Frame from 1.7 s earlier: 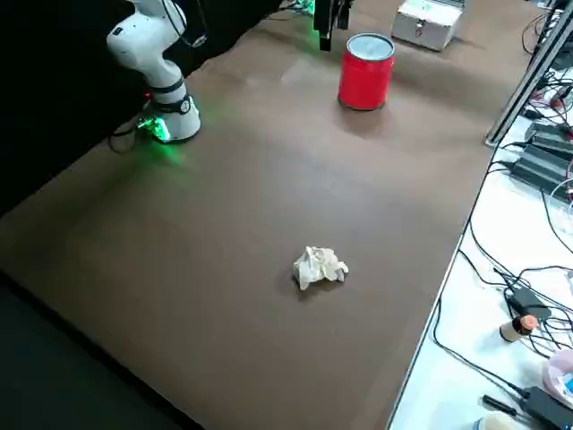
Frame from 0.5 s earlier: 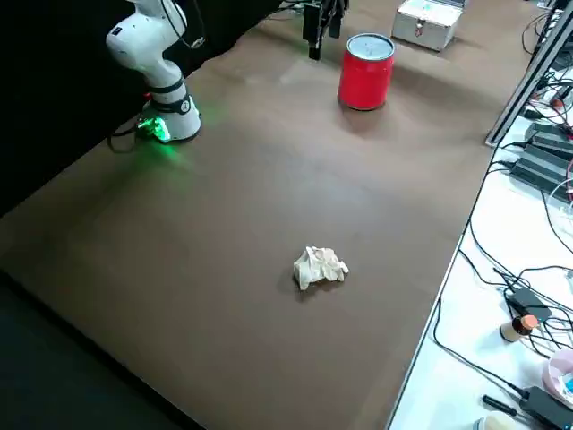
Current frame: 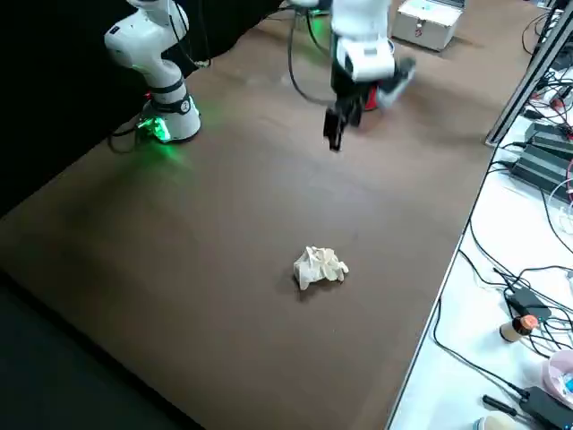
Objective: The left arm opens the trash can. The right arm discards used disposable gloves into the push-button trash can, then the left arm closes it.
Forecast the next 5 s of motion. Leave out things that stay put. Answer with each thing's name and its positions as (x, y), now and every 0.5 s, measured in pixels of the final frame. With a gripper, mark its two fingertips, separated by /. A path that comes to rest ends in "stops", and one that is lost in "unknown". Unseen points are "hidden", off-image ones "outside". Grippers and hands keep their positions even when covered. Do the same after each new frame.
crumpled white disposable glove: (320, 267) (320, 267) (320, 267) (319, 268) (320, 268) (322, 267) (339, 242) (363, 205) (372, 141) (375, 79) (372, 59)
left gripper: (334, 150)/(354, 125) (325, 209)/(345, 184) (316, 262)/(338, 237) (307, 275)/(331, 251) (305, 281)/(326, 261) (309, 281)/(322, 267) (326, 254)/(336, 244) (350, 214)/(359, 205) (364, 146)/(371, 139) (372, 83)/(378, 77) (368, 63)/(374, 56)
right gripper: outside outside (370, 38)/(374, 36) (365, 44)/(369, 43) (363, 49)/(367, 48) (364, 51)/(368, 50) outside outside outside outside outside

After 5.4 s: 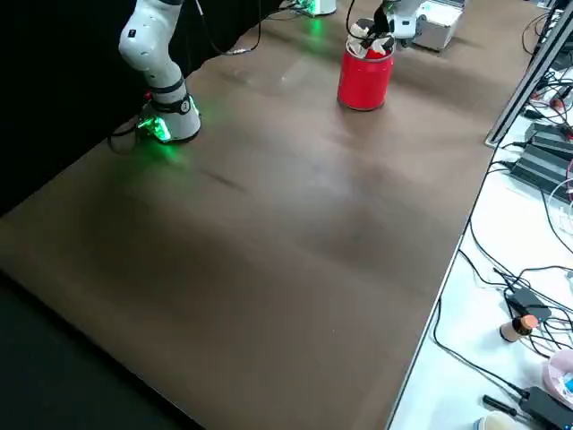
left gripper: (365, 47)/(372, 40) (366, 48)/(372, 42) (367, 50)/(373, 43) (367, 54)/(375, 43) (366, 57)/(379, 41) (366, 58)/(381, 39) (364, 58)/(380, 39) (360, 71)/(377, 50) (355, 88)/(373, 64) (353, 82)/(372, 59) (352, 68)/(372, 46)

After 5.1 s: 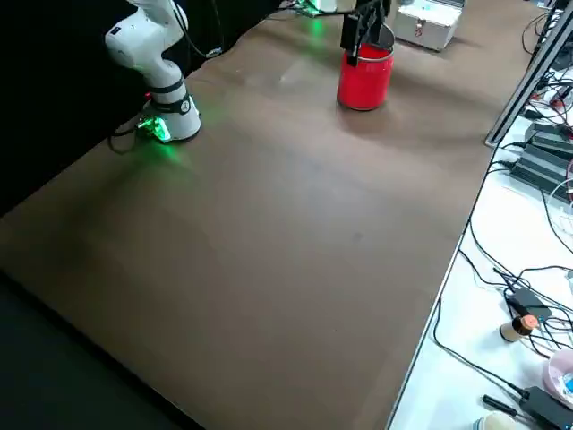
left gripper: (352, 64)/(372, 42) (339, 65)/(361, 43) (326, 66)/(349, 45) stops
right gripper: (381, 18)/(385, 16) (371, 22)/(375, 21) (361, 27)/(364, 25) (363, 30)/(366, 28) (364, 34)/(368, 32) (363, 38)/(367, 36) (361, 42)/(365, 41) (358, 48)/(362, 47) (356, 51)/(360, 51) stops

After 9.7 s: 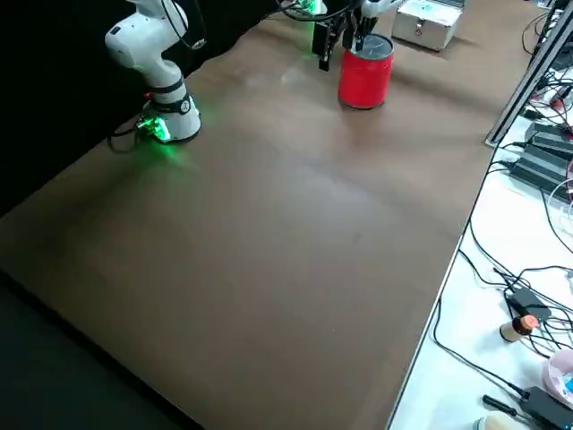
left gripper: (324, 70)/(347, 48) (324, 70)/(347, 48) (324, 70)/(347, 48) (324, 69)/(347, 47) (326, 66)/(349, 45) (323, 68)/(346, 46) (320, 69)/(342, 47) (317, 70)/(340, 48) (323, 59)/(345, 37) (327, 56)/(348, 33) (329, 55)/(350, 32)
right gripper: (357, 50)/(361, 49) (359, 50)/(362, 49) (360, 48)/(364, 47) (364, 39)/(367, 38) (365, 35)/(369, 34) (359, 30)/(363, 29) (354, 26)/(357, 25) (348, 21)/(352, 20) (352, 15)/(355, 14) (354, 12)/(358, 12) (356, 11)/(360, 10)

